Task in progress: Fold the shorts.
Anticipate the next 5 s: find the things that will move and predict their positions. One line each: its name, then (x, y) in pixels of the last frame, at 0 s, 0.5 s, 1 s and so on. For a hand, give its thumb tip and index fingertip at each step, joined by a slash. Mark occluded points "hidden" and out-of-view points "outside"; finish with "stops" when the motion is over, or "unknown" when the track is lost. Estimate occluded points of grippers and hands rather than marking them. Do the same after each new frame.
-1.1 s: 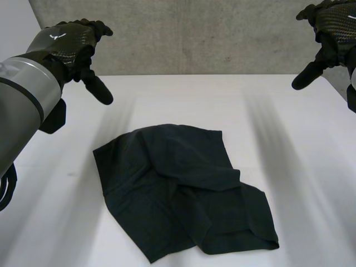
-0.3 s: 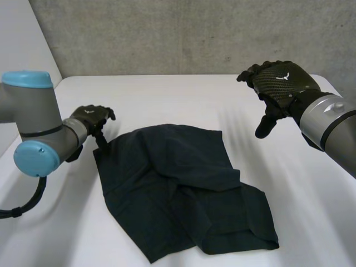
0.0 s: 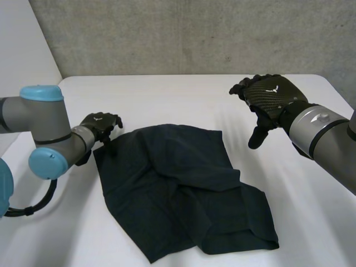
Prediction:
dark shorts: (180, 189) (170, 175) (120, 114) (173, 155) (176, 167) (181, 164) (196, 161) (198, 172) (198, 178) stops
left gloved robot hand: (112, 154)/(121, 127) (120, 132)/(125, 119) (157, 42)/(162, 22) (179, 128)/(194, 91) (130, 148)/(141, 116) (135, 174)/(142, 160) (164, 190)/(175, 156) (151, 195)/(165, 149) (139, 200)/(151, 156) (130, 209)/(138, 166) (125, 214)/(130, 173)
right gloved robot hand: (251, 146)/(230, 92) (252, 145)/(231, 91) (258, 132)/(239, 75) (269, 148)/(251, 93) (249, 169)/(232, 133) (241, 141)/(234, 126) (262, 112)/(249, 87) (271, 134)/(256, 91) (251, 173)/(238, 124) (220, 220)/(210, 175) (201, 249)/(192, 206)

